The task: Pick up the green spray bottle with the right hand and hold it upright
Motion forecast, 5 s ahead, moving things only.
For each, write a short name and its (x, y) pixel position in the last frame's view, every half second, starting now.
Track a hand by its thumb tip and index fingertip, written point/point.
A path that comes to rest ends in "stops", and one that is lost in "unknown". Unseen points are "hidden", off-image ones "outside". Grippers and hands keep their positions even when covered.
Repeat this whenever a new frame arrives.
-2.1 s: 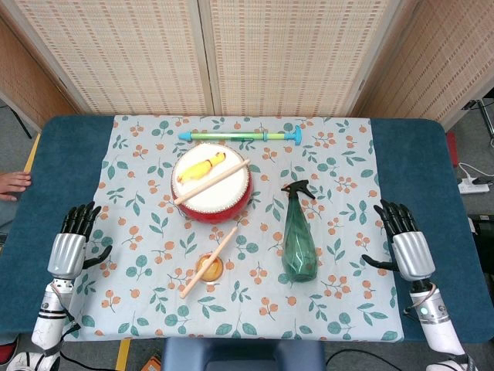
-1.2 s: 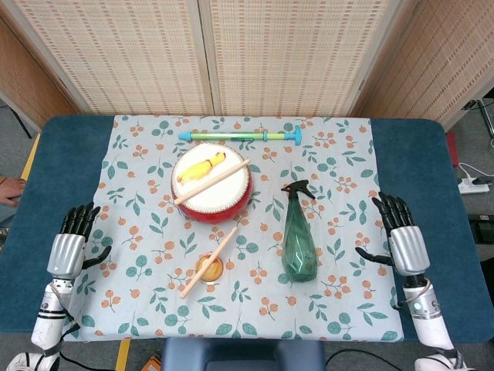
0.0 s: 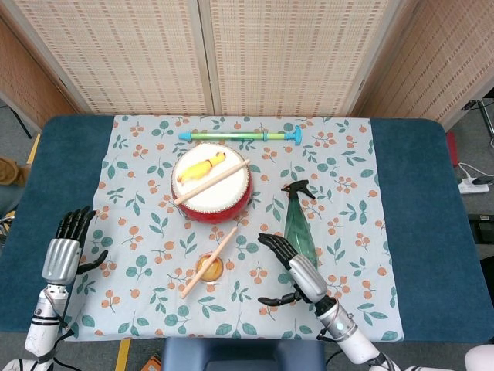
green spray bottle: (299, 237) (299, 237) (299, 237) (303, 236) (312, 233) (326, 228) (337, 222) (346, 212) (350, 204) stops
right robot hand: (259, 299)/(259, 239) (254, 299)/(257, 236) (255, 294)/(261, 234) (257, 292)/(262, 237) (272, 289)/(278, 238) (300, 291)/(305, 241) (328, 293)/(334, 241) (347, 280)/(355, 231) (354, 264)/(364, 215) (356, 256)/(365, 202) (356, 208)/(366, 172)

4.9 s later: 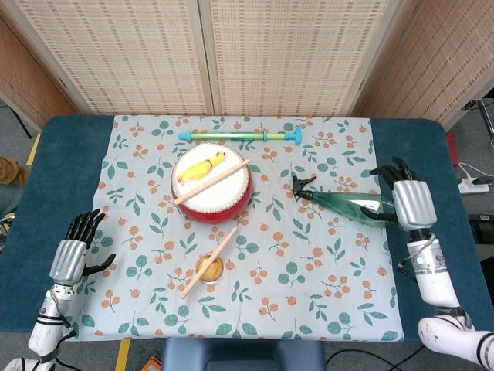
green spray bottle: (350, 204) (350, 204) (350, 204) (350, 204) (350, 204) (351, 206) (350, 206) (343, 199) (333, 192) (323, 188) (320, 191)
left robot hand: (114, 254)/(104, 213) (108, 251)/(96, 211) (105, 249)/(91, 209) (101, 247)/(86, 206) (101, 247)/(86, 206) (103, 247)/(87, 207) (104, 248)/(89, 207) (107, 249)/(93, 208) (111, 251)/(98, 210) stops
right robot hand: (360, 209)/(370, 172) (330, 203)/(337, 168) (326, 208)/(337, 171) (327, 209)/(338, 172) (323, 210)/(334, 174) (321, 211)/(331, 182) (319, 206)/(331, 175) (318, 201)/(330, 173) (317, 196)/(331, 175) (315, 192)/(333, 173) (318, 195)/(334, 179)

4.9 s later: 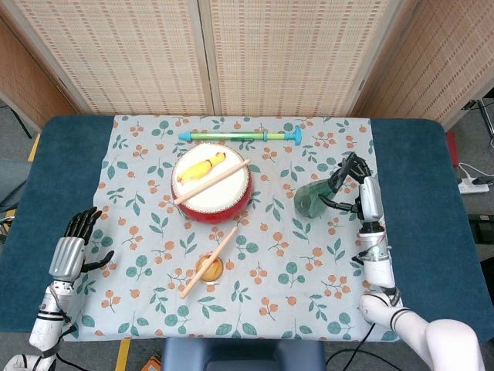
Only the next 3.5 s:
green spray bottle: (320, 191) (317, 190) (316, 188) (315, 185) (313, 186) stops
right robot hand: (319, 196)/(334, 180) (316, 193)/(333, 176) (314, 189)/(332, 171) (313, 185)/(331, 167) (310, 187)/(327, 166) (305, 191)/(324, 158) (312, 204)/(329, 158) (359, 227)/(371, 182)

